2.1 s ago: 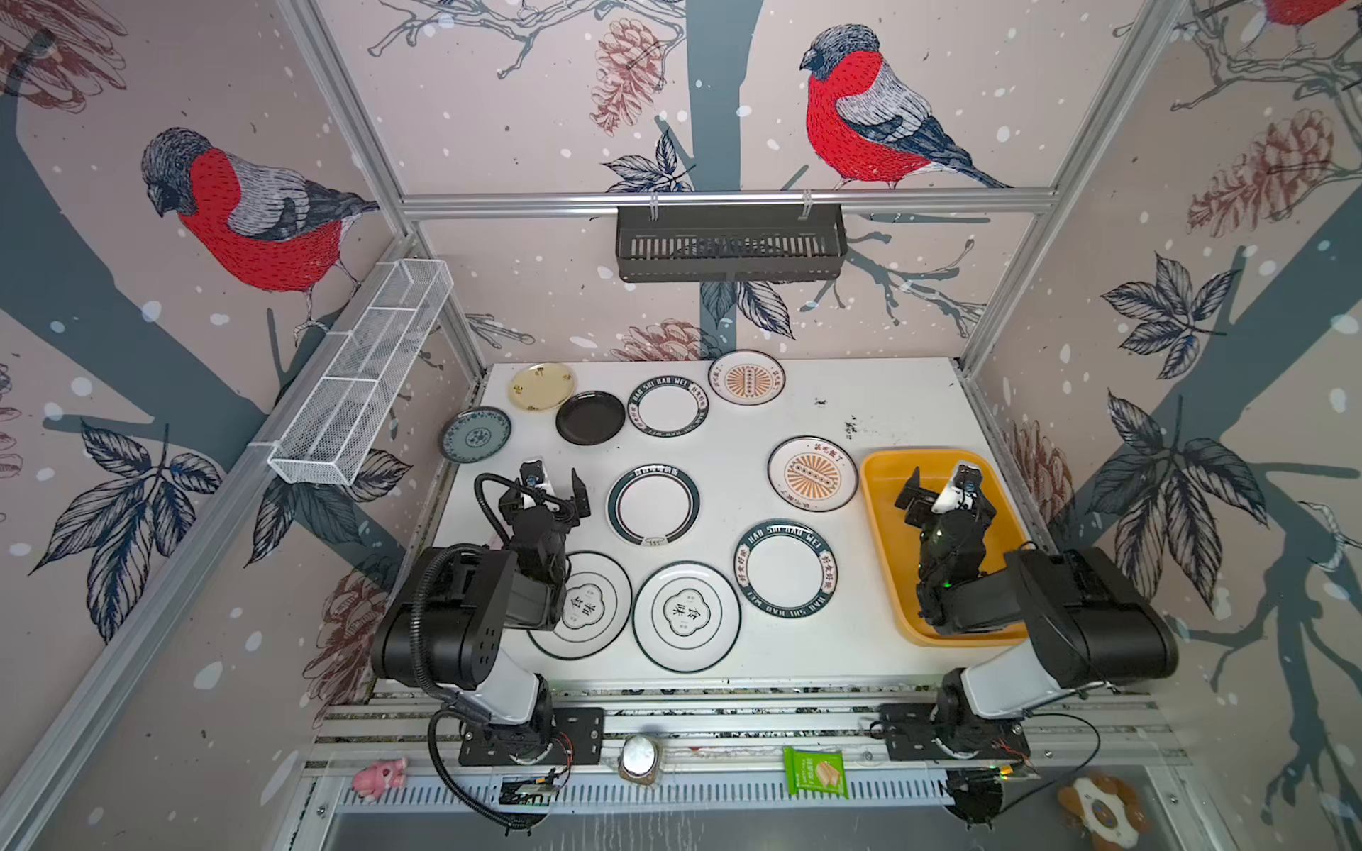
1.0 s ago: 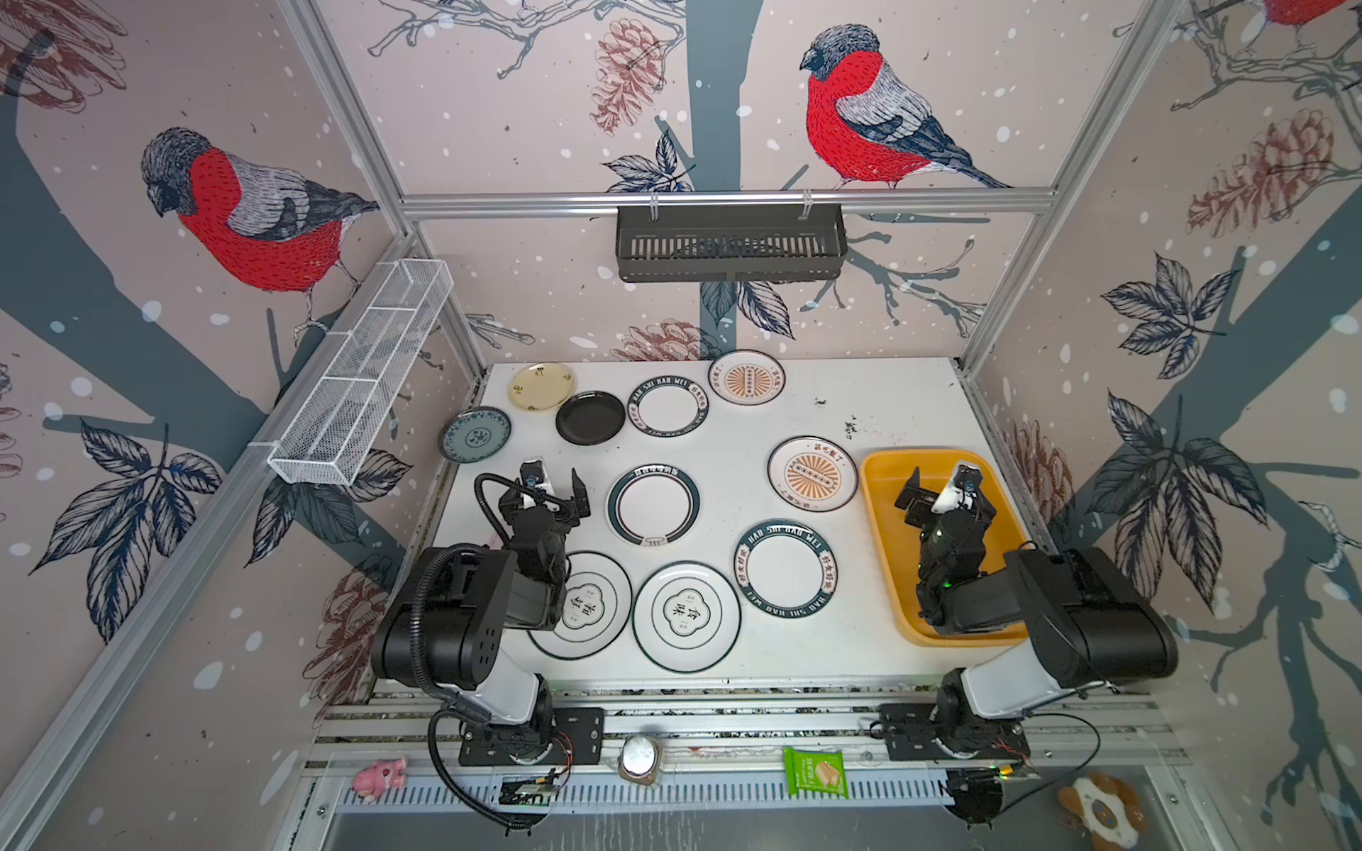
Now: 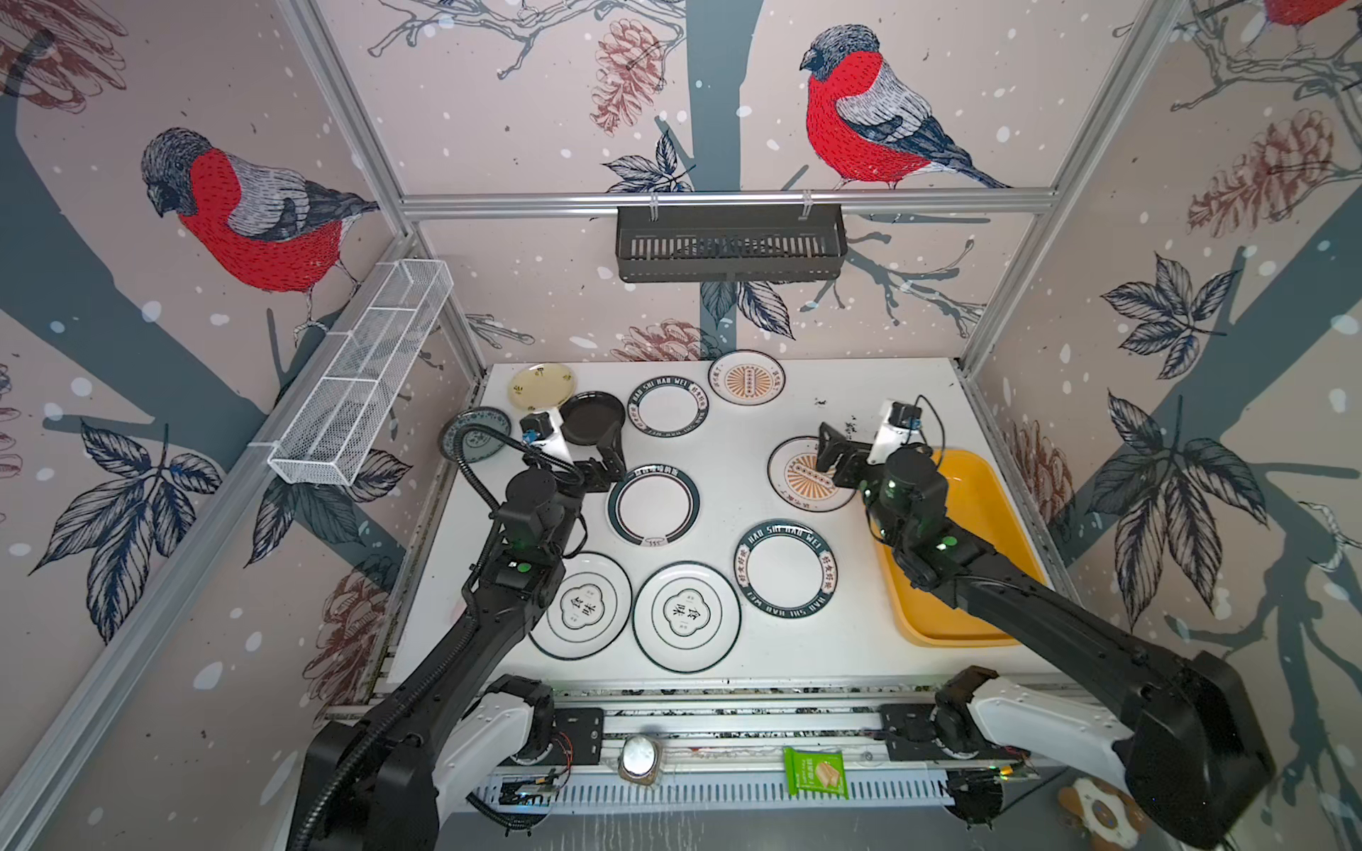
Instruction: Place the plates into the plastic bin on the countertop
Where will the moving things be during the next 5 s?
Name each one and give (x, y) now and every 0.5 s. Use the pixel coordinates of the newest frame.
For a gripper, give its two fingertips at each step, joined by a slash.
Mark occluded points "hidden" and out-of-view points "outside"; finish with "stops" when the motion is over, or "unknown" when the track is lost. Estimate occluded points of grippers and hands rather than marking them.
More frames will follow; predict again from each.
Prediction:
white plate with green lettered rim: (785, 568) (785, 568) (785, 568) (785, 568) (785, 568) (779, 565) (780, 551) (793, 507) (851, 471) (917, 488) (936, 511)
robot's left gripper: (562, 429)/(614, 424) (629, 472)/(667, 471) (649, 473)/(688, 479) (700, 515)/(736, 529) (716, 528)/(751, 548) (715, 525)/(751, 545) (713, 524)/(749, 543) (712, 505)/(750, 524) (744, 454)/(782, 476) (791, 449)/(825, 475) (786, 451)/(822, 475)
robot's right gripper: (825, 425)/(878, 433) (739, 476)/(787, 486) (761, 477)/(802, 500) (797, 546)/(835, 581) (805, 570)/(834, 600) (814, 586)/(821, 594) (819, 571)/(821, 574) (817, 528)/(819, 531) (882, 487)/(884, 490) (957, 514)/(959, 518) (972, 539)/(973, 542)

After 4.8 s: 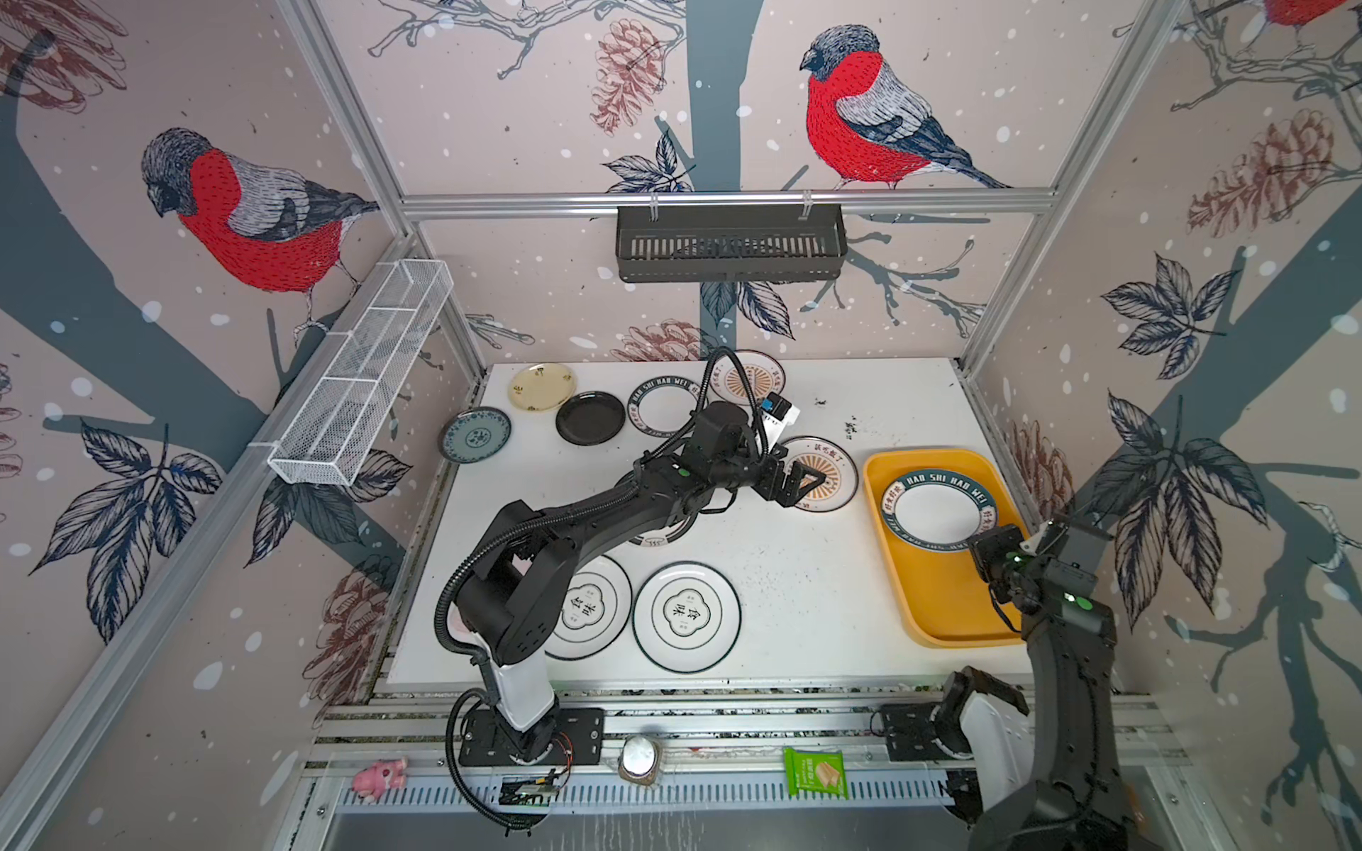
robot's left gripper: (790, 451)/(824, 477) (777, 449)/(816, 472) (770, 446)/(810, 469) (770, 443)/(810, 467) (768, 443)/(808, 466) (757, 456)/(797, 480) (701, 458)/(743, 474) (674, 434)/(719, 443) (658, 442)/(702, 447) (636, 441)/(682, 441) (631, 444)/(676, 442)
robot's right gripper: (972, 537)/(973, 540) (965, 539)/(966, 542) (962, 538)/(963, 541) (963, 545)/(966, 555) (964, 528)/(976, 559) (974, 475)/(1000, 521) (849, 454)/(881, 489) (765, 460)/(802, 488) (753, 449)/(789, 480) (785, 484)/(815, 524) (819, 493)/(836, 535)

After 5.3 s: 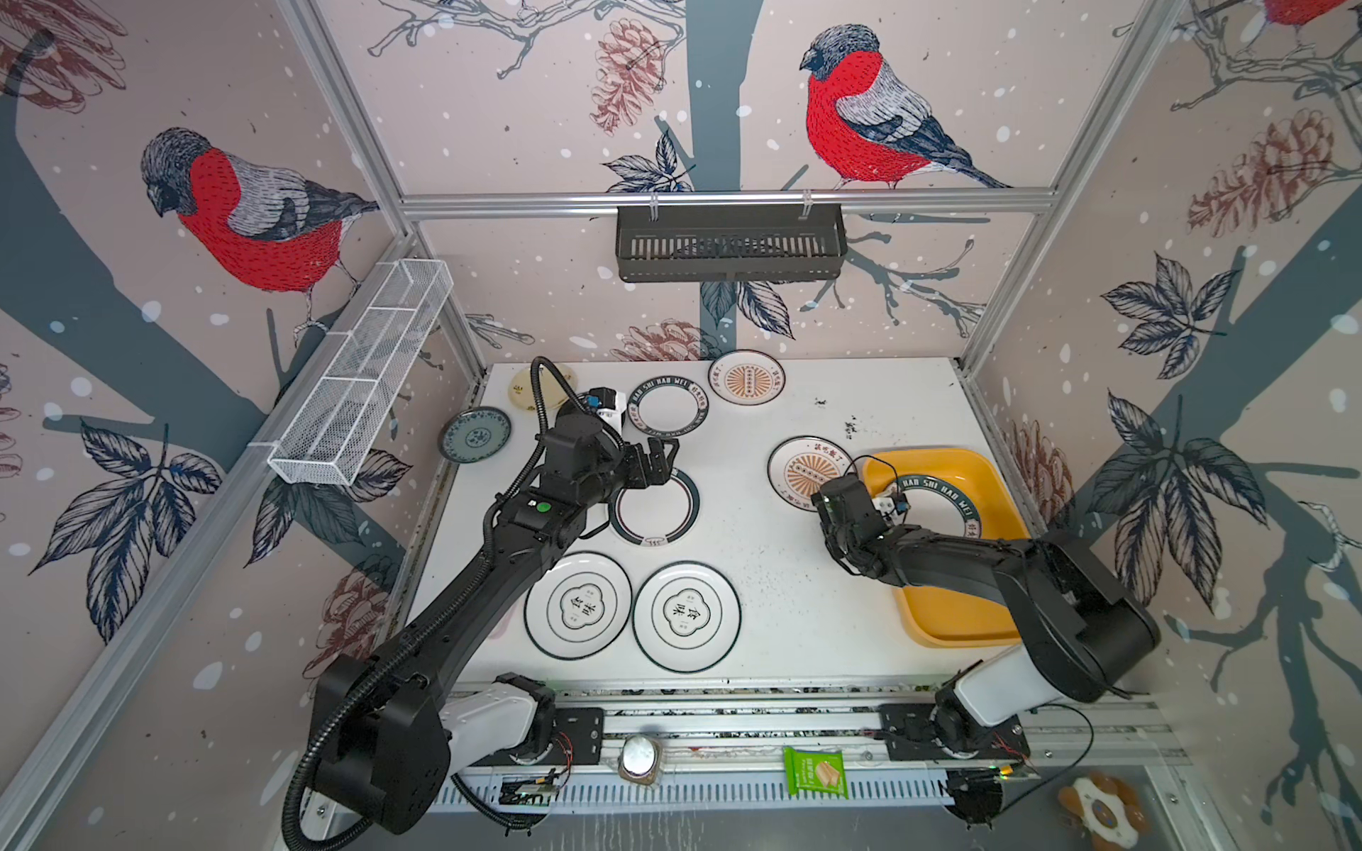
orange sunburst plate: (813, 472) (809, 472) (798, 464) (777, 451) (803, 428) (872, 435) (909, 474) (918, 497) (915, 507) stops
robot's left gripper: (631, 444)/(677, 442) (630, 444)/(676, 442) (629, 443)/(675, 441) (630, 444)/(675, 442) (642, 450)/(685, 450) (714, 471)/(748, 487) (781, 453)/(815, 477) (805, 460)/(840, 489) (796, 460)/(833, 488) stops
robot's right gripper: (822, 492)/(835, 528) (818, 496)/(823, 513) (816, 497)/(816, 499) (801, 477)/(802, 479) (822, 451)/(823, 453) (896, 464)/(898, 466) (955, 504)/(957, 507) (948, 542)/(949, 544) (947, 543)/(948, 546) (947, 546)/(950, 554) (948, 527)/(961, 556)

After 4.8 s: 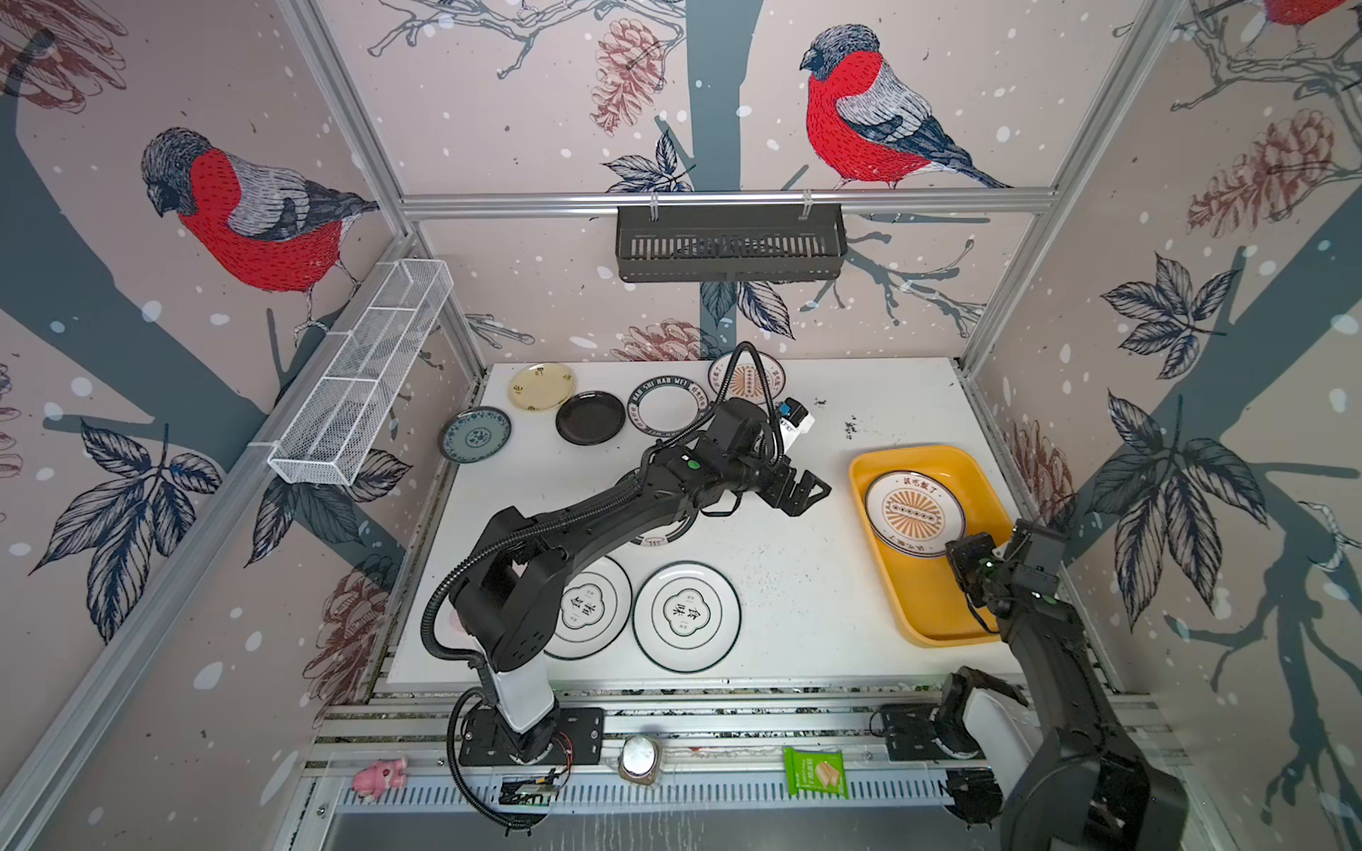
white plate with thin black rim: (685, 615) (685, 615) (685, 615) (685, 615) (685, 615) (685, 614) (688, 606) (713, 574) (779, 500) (851, 451) (893, 466)
robot's left gripper: (792, 462)/(829, 490) (780, 465)/(819, 493) (697, 469)/(742, 485) (651, 507)/(698, 514) (642, 518)/(689, 524) (643, 521)/(690, 527) (645, 521)/(691, 527) (645, 520)/(692, 526) (683, 505)/(725, 520) (742, 467)/(781, 490) (792, 470)/(826, 499)
robot's right gripper: (949, 544)/(954, 555) (944, 493)/(968, 535) (828, 482)/(867, 502) (742, 559)/(785, 562) (726, 595)/(754, 595) (724, 596)/(736, 596) (728, 594)/(731, 594) (756, 566)/(758, 566) (825, 505)/(827, 506) (897, 467)/(899, 469) (938, 489)/(940, 492)

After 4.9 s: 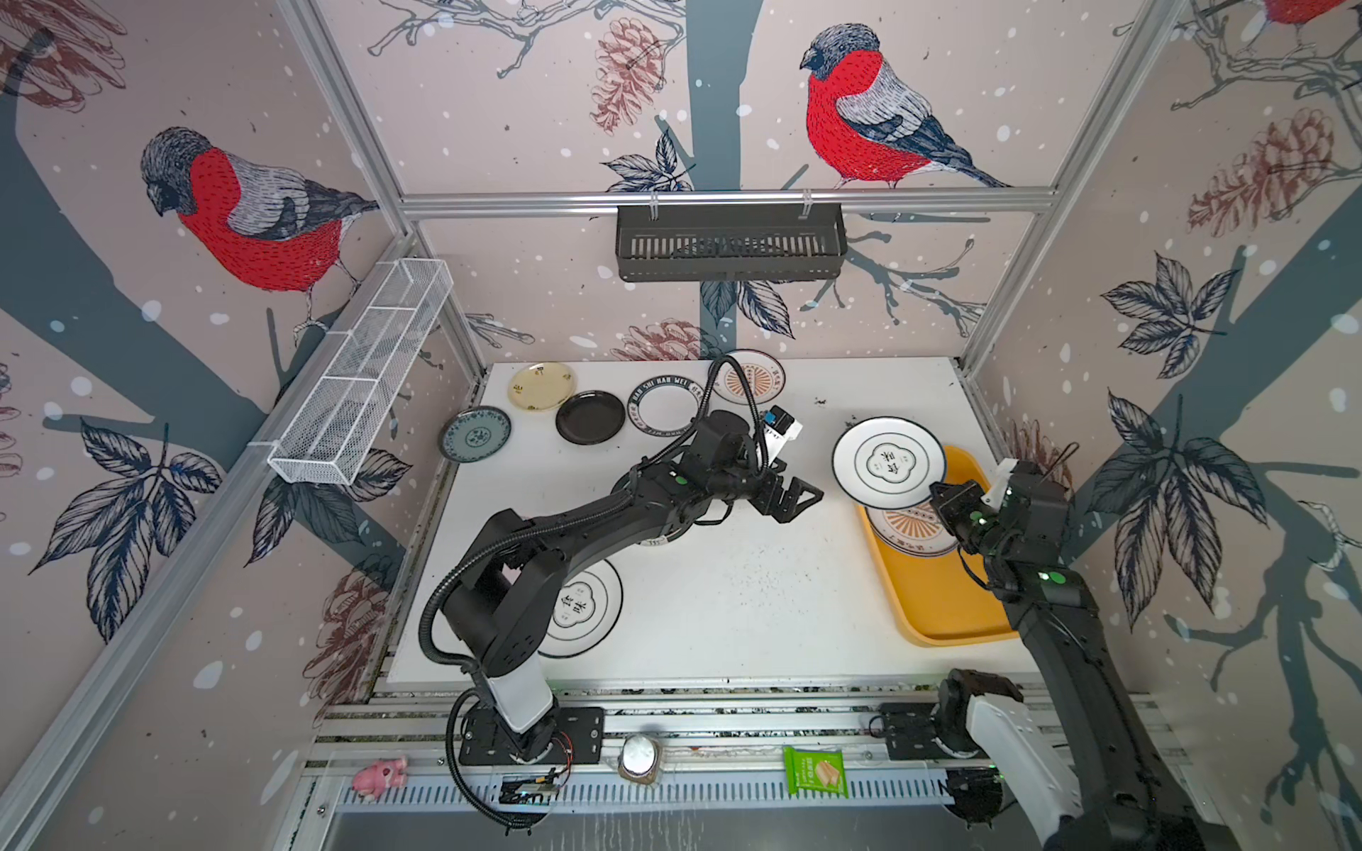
white plate with thin black rim: (890, 462) (915, 492) (921, 503) (919, 507) stops
robot's left gripper: (788, 467)/(822, 496) (805, 470)/(837, 498) (800, 466)/(835, 493) (793, 465)/(829, 492) (789, 469)/(825, 496) (788, 470)/(824, 497) (764, 470)/(802, 494) (670, 460)/(714, 462) (600, 489)/(643, 471) (593, 505)/(635, 484) (605, 515)/(644, 494)
robot's right gripper: (933, 485)/(934, 488) (962, 522)/(963, 525) (958, 531)/(959, 534) (957, 533)/(958, 536) (953, 531)/(958, 543) (949, 518)/(964, 548) (930, 478)/(959, 517) (853, 433)/(889, 463) (750, 439)/(788, 459) (700, 469)/(733, 484) (680, 481)/(706, 492)

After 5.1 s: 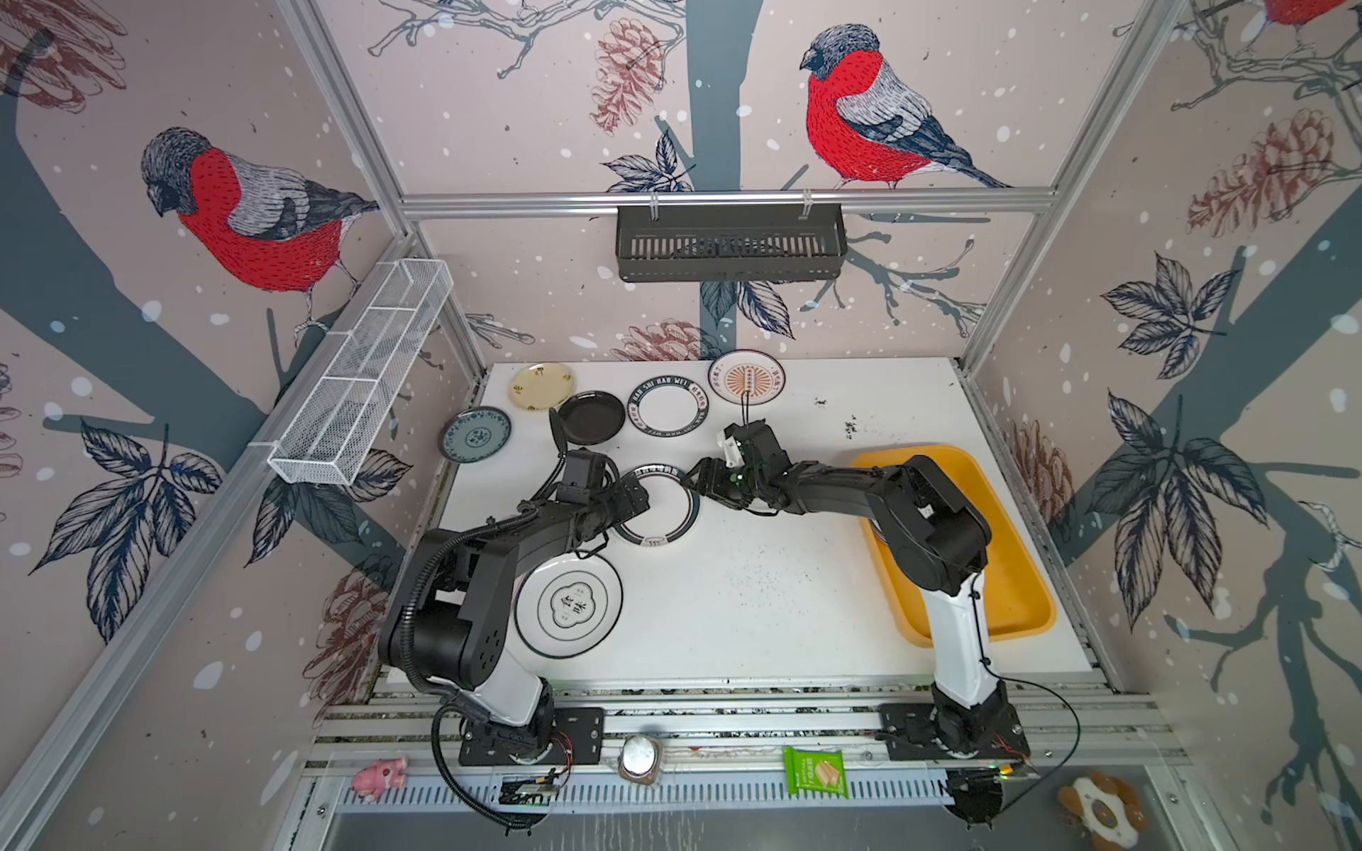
white plate with green and red rim: (653, 504) (656, 504) (662, 498) (715, 464) (800, 452) (868, 467) (924, 500) (917, 500) stops
robot's left gripper: (606, 515)/(646, 494) (613, 513)/(651, 492) (611, 507)/(649, 487) (640, 474)/(678, 462) (729, 465)/(766, 477) (768, 465)/(801, 486) stops
robot's right gripper: (680, 483)/(704, 493) (685, 497)/(693, 499) (697, 488)/(699, 489) (750, 459)/(752, 460) (831, 452)/(833, 454) (938, 485)/(940, 488) (960, 524)/(962, 527) (953, 521)/(955, 524) (946, 521)/(948, 524) (948, 520)/(954, 532) (949, 516)/(960, 535)

